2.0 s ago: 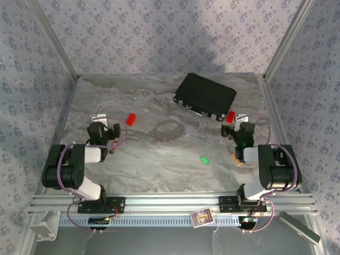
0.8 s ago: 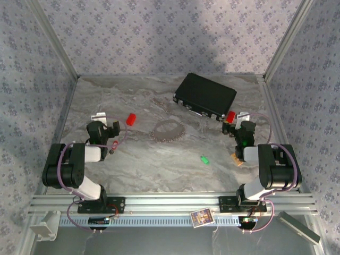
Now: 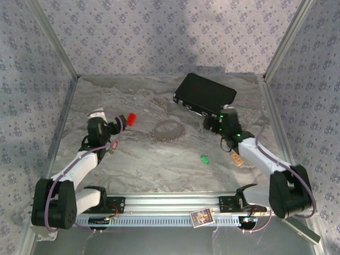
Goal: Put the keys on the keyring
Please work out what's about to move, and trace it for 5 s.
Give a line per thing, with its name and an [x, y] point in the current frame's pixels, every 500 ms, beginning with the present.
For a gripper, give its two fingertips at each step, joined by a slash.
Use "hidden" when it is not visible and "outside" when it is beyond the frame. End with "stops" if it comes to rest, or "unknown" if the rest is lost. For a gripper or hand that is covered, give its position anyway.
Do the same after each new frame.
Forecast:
metal keyring plate with small rings: [168, 131] [168, 131] [168, 131] [168, 131] [173, 139] [176, 145] stops
robot's left gripper: [105, 123]/[122, 117] [133, 138]/[148, 133] [135, 139]/[150, 134] [135, 139]/[150, 134] [133, 139]/[149, 133] [138, 141]/[152, 137] [140, 146]/[152, 142] [126, 145]/[139, 137] [122, 145]/[134, 137] [120, 144]/[132, 137] [119, 145]/[131, 137]
robot's right gripper: [208, 120]/[223, 124] [180, 129]/[194, 130] [181, 122]/[189, 122] [181, 123]/[186, 123] [188, 130]/[189, 130] [190, 134]/[195, 134] [178, 140]/[185, 138] [165, 142]/[168, 135] [162, 142]/[162, 136] stops

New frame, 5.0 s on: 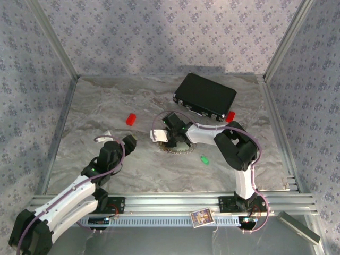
metal keyring plate with small rings: [176, 145] [177, 144] [177, 144] [177, 144] [176, 144] [175, 144] [173, 143] [171, 142] [171, 140] [167, 135] [163, 136]
robot's left gripper: [119, 145]/[131, 137] [119, 145]/[131, 137] [121, 140]/[136, 136] [144, 123]/[150, 128] [156, 133]/[158, 139] [160, 136]/[161, 141] [162, 138]/[162, 138] [163, 135]/[163, 135] [166, 136]/[166, 136] [163, 124]/[163, 124] [156, 127]/[156, 127]
robot's right gripper: [162, 142]/[162, 138] [161, 139]/[161, 139] [161, 136]/[161, 136] [164, 135]/[164, 135] [164, 136]/[164, 136] [163, 137]/[163, 137] [163, 137]/[163, 137] [174, 133]/[175, 129] [176, 142]/[178, 138] [167, 153]/[168, 148] [158, 151]/[159, 148]

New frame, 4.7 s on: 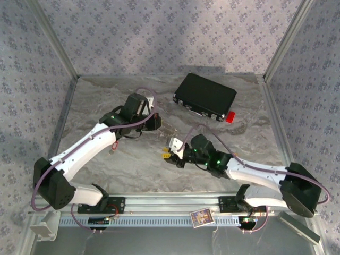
metal keyring plate with small rings: [166, 133] [162, 138] [158, 143] [156, 146] [157, 148] [159, 148] [161, 147] [163, 147] [165, 149] [166, 152] [167, 152]
robot's left gripper: [160, 122]/[160, 122] [154, 130]/[154, 130] [156, 135]/[156, 135] [155, 140]/[155, 140] [156, 140]/[156, 140] [152, 139]/[159, 129] [141, 115]/[152, 118] [153, 132]/[157, 142] [161, 139]/[162, 145] [164, 142]/[164, 144] [165, 142]/[165, 142]
robot's right gripper: [162, 155]/[163, 151] [157, 146]/[158, 143] [157, 143]/[159, 139] [158, 143]/[160, 139] [156, 142]/[158, 139] [157, 140]/[157, 140] [162, 139]/[162, 139] [168, 139]/[168, 139] [168, 142]/[168, 142] [166, 144]/[166, 144] [172, 144]/[173, 139]

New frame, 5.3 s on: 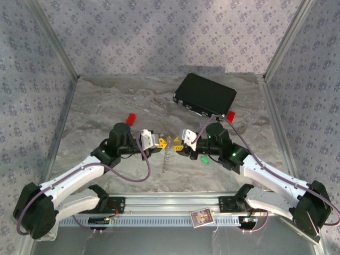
robot's left gripper: [166, 144]/[166, 144] [168, 144]/[168, 144] [168, 144]/[168, 144] [167, 145]/[167, 147] [166, 145]/[166, 145] [163, 138]/[163, 138] [164, 138]/[164, 139] [165, 139]/[165, 139] stops
robot's right gripper: [173, 147]/[174, 142] [169, 148]/[170, 143] [169, 146]/[170, 144] [169, 147]/[169, 147] [169, 147]/[169, 144] [191, 142]/[198, 139] [203, 154]/[210, 155] [202, 153]/[207, 153] [202, 154]/[206, 154] [201, 156]/[204, 156] [202, 154]/[202, 154]

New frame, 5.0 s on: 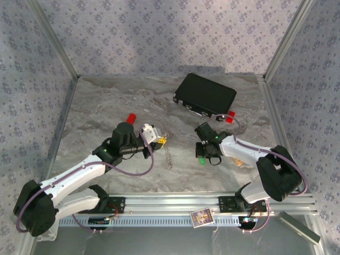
key with green tag: [201, 159] [201, 160] [201, 159] hidden [180, 147] [177, 147] [172, 147] [169, 145] stops
robot's right gripper: [202, 153]/[202, 154] [201, 154]/[202, 154] [201, 155]/[202, 155] [199, 151]/[199, 151] [185, 142]/[185, 142] [175, 144]/[175, 144] [171, 145]/[171, 145] [170, 142]/[170, 142] stops

